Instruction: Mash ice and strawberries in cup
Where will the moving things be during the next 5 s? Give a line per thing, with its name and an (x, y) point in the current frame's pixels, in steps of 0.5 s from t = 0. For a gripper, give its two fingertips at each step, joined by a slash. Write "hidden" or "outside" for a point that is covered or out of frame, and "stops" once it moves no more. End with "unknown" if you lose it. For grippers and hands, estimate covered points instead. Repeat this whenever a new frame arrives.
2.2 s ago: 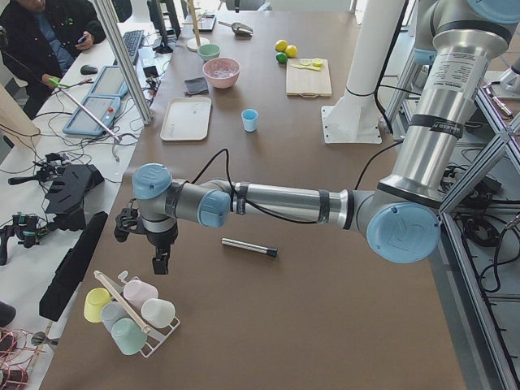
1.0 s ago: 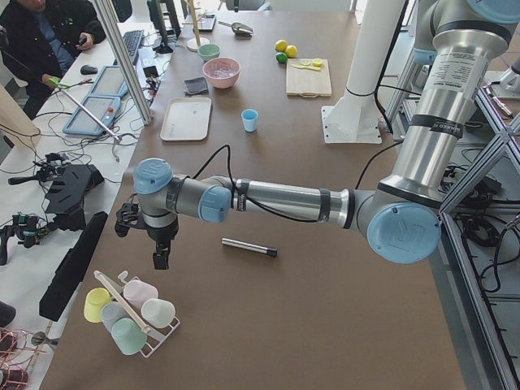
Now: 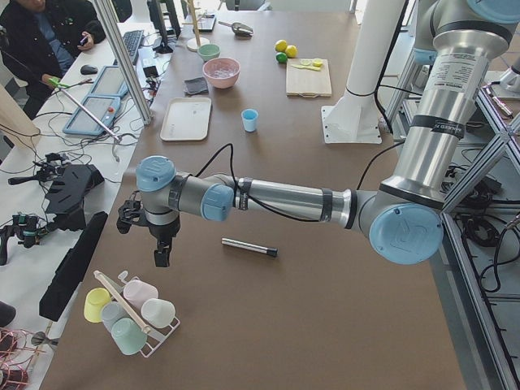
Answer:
robot's left gripper: (166, 265)/(173, 238) (162, 259)/(170, 233) (157, 248)/(167, 222) (154, 243)/(165, 218) (154, 241)/(166, 217) (157, 240)/(169, 215) (159, 238)/(170, 214) (159, 240)/(170, 216) (160, 243)/(171, 218) (160, 246)/(172, 221) (162, 253)/(173, 229)
robot's right gripper: (235, 9)/(235, 1) (235, 11)/(234, 4) (227, 29)/(228, 20) (229, 50)/(230, 41) (227, 59)/(231, 50) (219, 67)/(224, 58) (219, 71)/(224, 61) (221, 73)/(225, 63) (223, 75)/(227, 66) (224, 75)/(227, 69) (222, 73)/(224, 69)

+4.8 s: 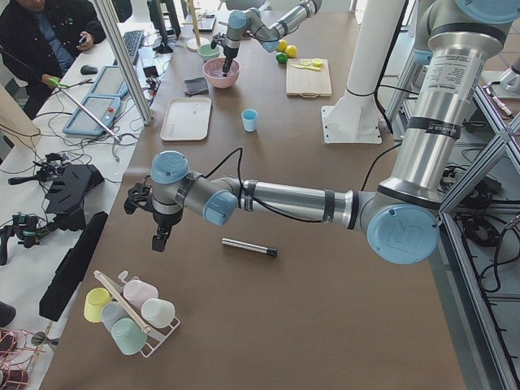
clear ice cube: (224, 74) (222, 71) (220, 69) (220, 69) (226, 79) (233, 89) (239, 98) (244, 104) hidden hidden hidden
robot's left gripper: (161, 249)/(172, 224) (163, 255)/(174, 231) (162, 251)/(173, 227) (158, 239)/(171, 215) (158, 229)/(172, 206) (164, 228)/(177, 205) (165, 229)/(178, 205) (166, 232)/(179, 209) (169, 236)/(182, 212) stops
robot's right gripper: (223, 75)/(225, 70) (220, 72)/(222, 68) (218, 68)/(220, 64) (217, 68)/(219, 64) (221, 76)/(222, 73) (231, 88)/(230, 85) (241, 100)/(239, 96) (246, 106)/(243, 102) (247, 110)/(244, 106) (250, 108)/(243, 101) (237, 97)/(231, 90)

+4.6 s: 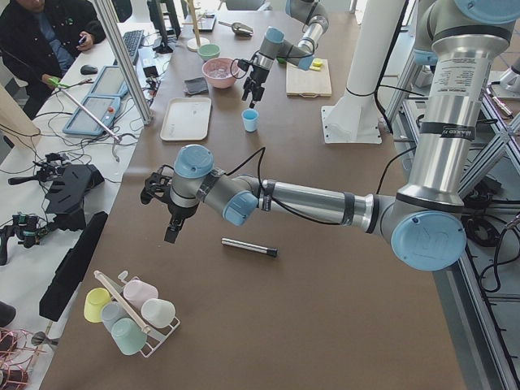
robot's left gripper: (171, 239)/(182, 214) (171, 237)/(182, 213) (173, 235)/(184, 211) (171, 230)/(183, 207) (172, 220)/(185, 198) (173, 214)/(187, 193) stops
robot's right gripper: (248, 107)/(241, 100) (232, 93)/(227, 86) (220, 76)/(218, 69) (220, 65)/(219, 56) (221, 61)/(222, 51) (218, 69)/(218, 60) (221, 75)/(220, 66) (221, 75)/(220, 67) (219, 71)/(219, 68) (217, 66)/(216, 63) (215, 61)/(215, 58)

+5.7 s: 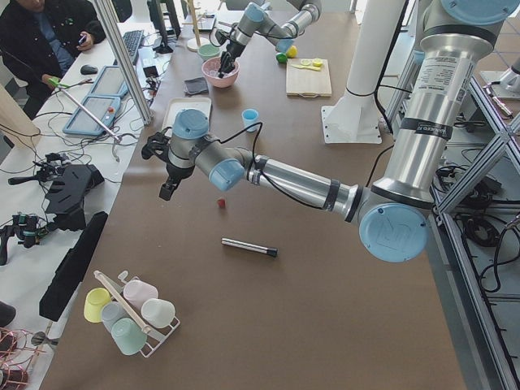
clear ice cube: (219, 76) (228, 88) (237, 99) (245, 110) hidden hidden hidden hidden hidden hidden hidden
robot's left gripper: (167, 198)/(182, 178) (164, 192)/(178, 172) (162, 185)/(175, 166) (161, 185)/(175, 165) (162, 187)/(175, 167) (162, 187)/(175, 167) (169, 179)/(182, 160) (187, 180)/(200, 163) (197, 192)/(210, 175) (210, 197)/(222, 181) (212, 200)/(224, 185)
robot's right gripper: (218, 76)/(217, 74) (231, 92)/(229, 90) (241, 106)/(238, 104) (245, 111)/(243, 109) (248, 109)/(240, 102) (233, 89)/(226, 82) (216, 61)/(212, 55) (217, 42)/(216, 36) (222, 36)/(222, 29) (226, 32)/(225, 25) (229, 29)/(229, 22)

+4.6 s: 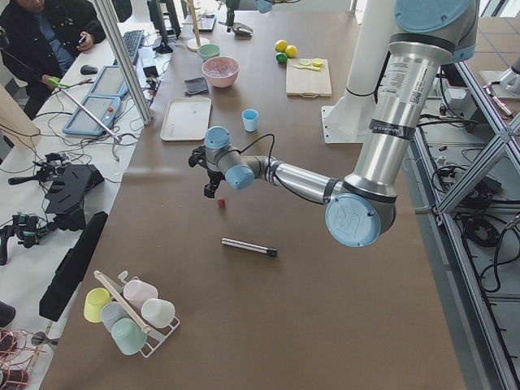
red strawberry: (221, 202) (221, 202) (221, 202) (221, 202) (221, 202) (217, 189) (212, 175) (224, 150) (237, 125) (245, 106) hidden
robot's left gripper: (212, 196)/(224, 181) (211, 201)/(223, 187) (210, 203)/(223, 190) (212, 204)/(223, 193) (213, 205)/(223, 196) (214, 200)/(218, 196) (207, 175)/(211, 170) (213, 135)/(216, 130) (231, 111)/(234, 106) (244, 106)/(247, 101) (249, 107)/(252, 103)
robot's right gripper: (227, 30)/(226, 23) (230, 29)/(230, 22) (235, 27)/(234, 20) stops

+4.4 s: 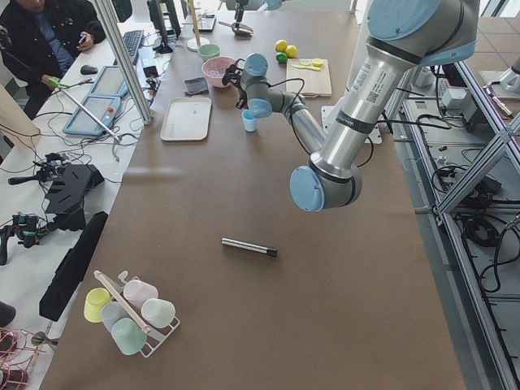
robot's left gripper: (241, 106)/(244, 102) (249, 107)/(252, 102) (248, 109)/(251, 104) (244, 109)/(247, 104) (233, 110)/(241, 95) (204, 132)/(213, 114) (191, 185)/(201, 167) (203, 225)/(212, 205) (214, 246)/(221, 225) (220, 250)/(228, 230) (223, 252)/(231, 236)

